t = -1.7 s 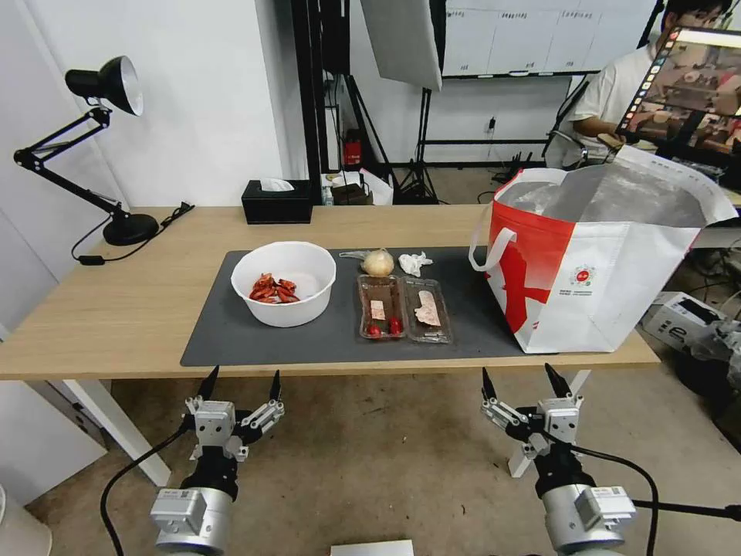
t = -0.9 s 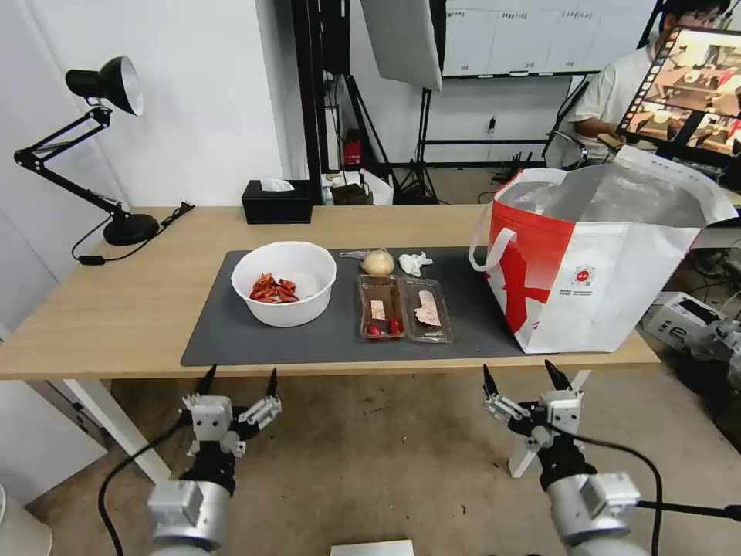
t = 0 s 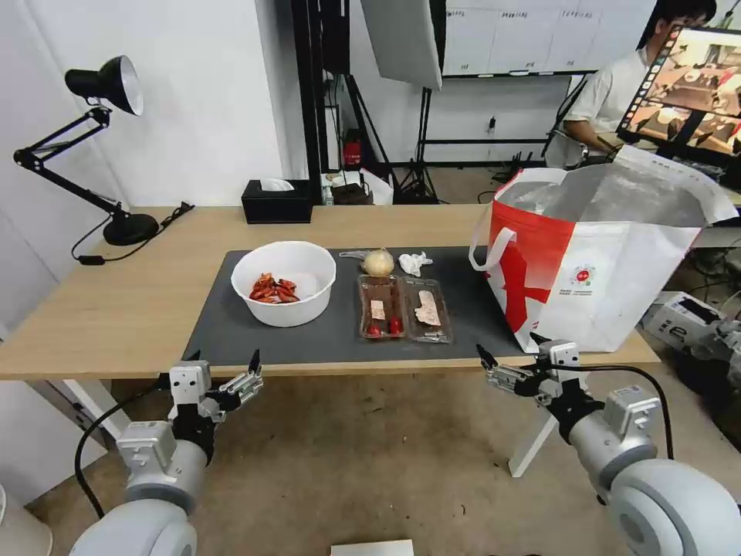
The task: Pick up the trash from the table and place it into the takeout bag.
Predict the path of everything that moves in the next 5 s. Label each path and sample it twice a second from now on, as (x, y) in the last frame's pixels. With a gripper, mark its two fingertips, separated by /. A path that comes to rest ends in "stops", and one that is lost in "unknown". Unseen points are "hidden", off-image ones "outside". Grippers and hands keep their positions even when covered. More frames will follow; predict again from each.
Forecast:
clear plastic clamshell food container: (404, 309) (404, 309) (404, 309) (404, 309) (404, 309) (404, 309) (404, 309) (404, 307) (400, 303) (387, 301) (381, 305)
robot's left gripper: (196, 354)/(258, 351) (200, 363)/(262, 362) (216, 371)/(275, 371) (223, 368)/(280, 371) (218, 370)/(276, 373) (213, 374)/(270, 376) (215, 378)/(271, 379) (213, 378)/(270, 380) (211, 379)/(269, 380) (209, 377)/(267, 378) (205, 377)/(263, 378)
robot's right gripper: (534, 335)/(480, 347) (532, 333)/(479, 341) (527, 345)/(477, 349) (493, 346)/(467, 319) (457, 342)/(442, 305) (441, 346)/(426, 307) (443, 345)/(427, 306) (440, 343)/(425, 304) (440, 321)/(424, 287) (413, 297)/(390, 269) (377, 307)/(353, 278)

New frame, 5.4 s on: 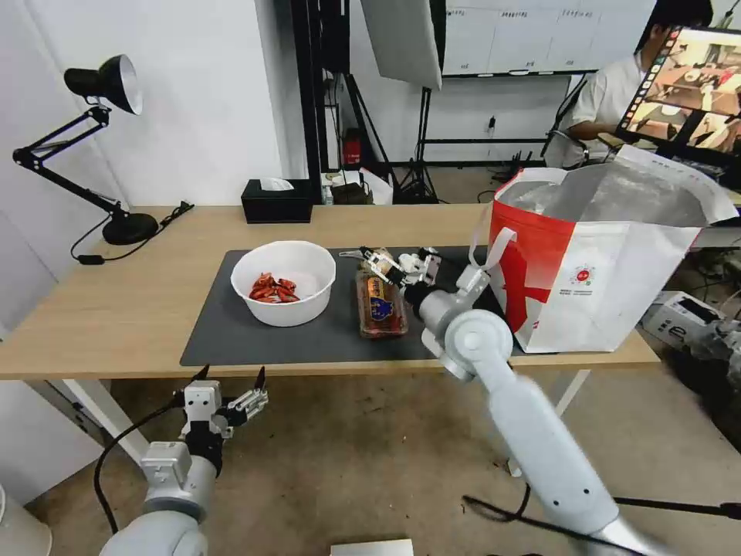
robot's left gripper: (205, 373)/(263, 373) (219, 353)/(273, 352) (238, 344)/(286, 339) (277, 346)/(316, 336) (304, 334)/(338, 320) (330, 324)/(364, 311) (346, 320)/(380, 306) (353, 328)/(386, 310) (360, 321)/(393, 302) (367, 318)/(386, 307) (375, 316)/(377, 315)
robot's right gripper: (384, 285)/(360, 256) (380, 243)/(357, 254) (359, 267)/(356, 268) (370, 271)/(370, 271) (376, 274)/(376, 274) (379, 273)/(378, 273) (383, 271)/(383, 271) (388, 273)/(388, 273) stops

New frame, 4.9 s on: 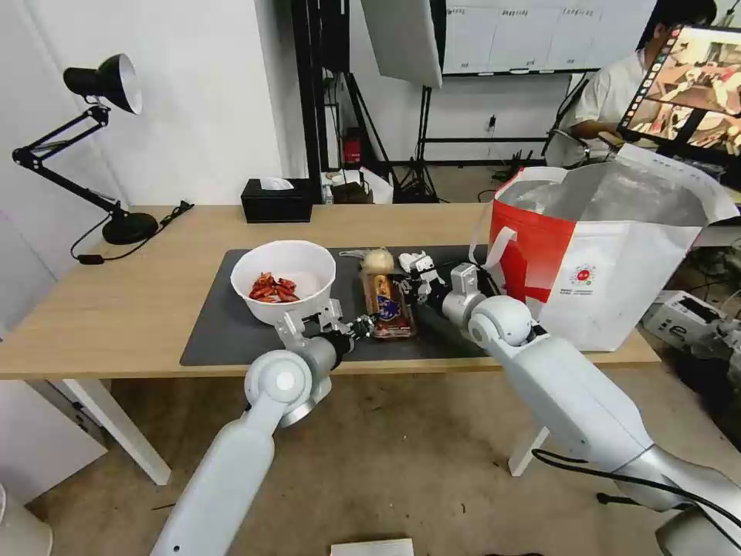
clear plastic clamshell food container: (388, 303) (384, 290) (375, 249) (394, 161) (495, 104) (579, 102) hidden hidden hidden hidden hidden
robot's left gripper: (373, 317)/(378, 313) (373, 306)/(373, 306) (361, 268)/(361, 268) (369, 187)/(369, 187) (466, 126)/(466, 126) (553, 145)/(553, 145) (544, 169)/(548, 171) (526, 147)/(565, 161) (428, 168)/(483, 185) (299, 258)/(348, 275) (245, 313)/(298, 324)
robot's right gripper: (389, 276)/(389, 276) (400, 257)/(399, 257) (456, 255)/(439, 261) (509, 319)/(465, 335) (527, 366)/(475, 381) (526, 371)/(473, 387) (525, 369)/(472, 386) (527, 367)/(473, 383) (539, 360)/(482, 374) (539, 347)/(482, 360) (541, 348)/(483, 360)

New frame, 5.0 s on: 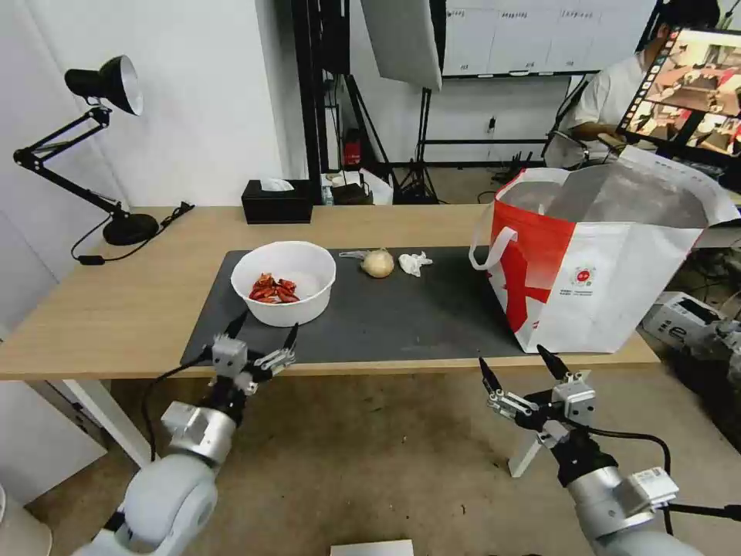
robot's left gripper: (245, 313)/(298, 324) (224, 354)/(278, 364) (220, 375)/(275, 383) (221, 384)/(276, 391) (222, 384)/(276, 391) (220, 381)/(275, 388) (226, 387)/(282, 391) stops
robot's right gripper: (541, 348)/(483, 360) (539, 367)/(482, 377) (540, 377)/(483, 385) (538, 382)/(482, 390) (539, 387)/(483, 394) (520, 357)/(467, 366) (472, 312)/(424, 330) (448, 283)/(403, 294) (465, 279)/(419, 283) (470, 261)/(425, 263) (458, 258)/(416, 261)

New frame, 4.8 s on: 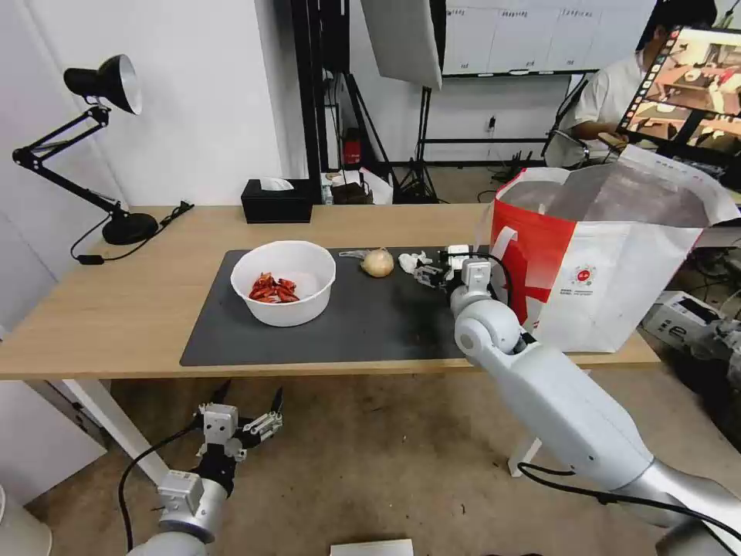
crumpled white tissue: (413, 263) (413, 263) (413, 263) (413, 263) (413, 263) (414, 262) (418, 260) (421, 257) (425, 248) (430, 212) (456, 171)
robot's left gripper: (228, 382)/(281, 389) (227, 378)/(281, 385) (226, 377)/(280, 383) (227, 376)/(280, 383) (228, 373)/(281, 380) (228, 372)/(281, 378) (229, 372)/(282, 379) (230, 372)/(283, 379) (232, 372)/(285, 379) (231, 367)/(284, 372) (226, 370)/(281, 375)
robot's right gripper: (463, 258)/(420, 260) (452, 252)/(411, 255) (454, 251)/(414, 253) (448, 247)/(410, 250) (443, 247)/(405, 253) (441, 253)/(403, 259) (440, 257)/(404, 263) (431, 258)/(410, 262) (420, 265)/(420, 265) (423, 229)/(423, 229) (451, 174)/(451, 174)

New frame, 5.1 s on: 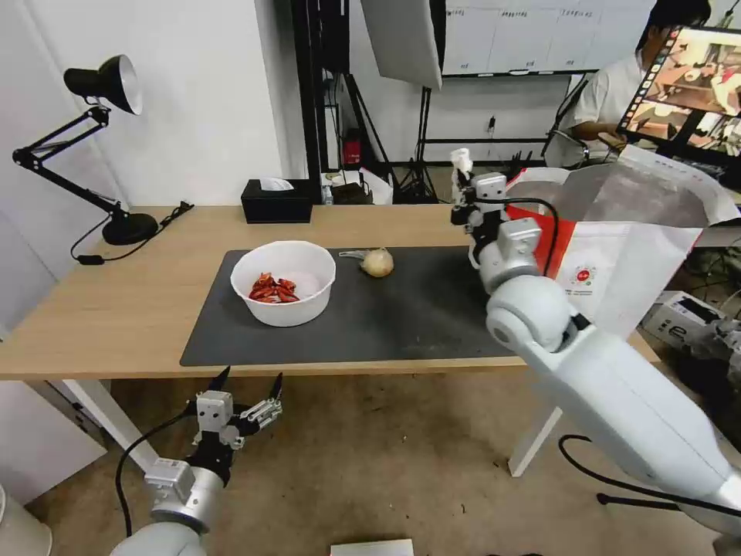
crumpled white tissue: (462, 162) (560, 117) (618, 141) (604, 160) hidden hidden hidden hidden hidden hidden hidden
robot's right gripper: (457, 170)/(457, 170) (545, 128)/(545, 128) (615, 149)/(614, 149) (608, 168)/(595, 168) (636, 175)/(586, 175) (633, 170)/(568, 169) (537, 223)/(484, 233) (527, 331)/(475, 341) (522, 358)/(471, 367) (517, 361)/(467, 370) (492, 336)/(446, 348)

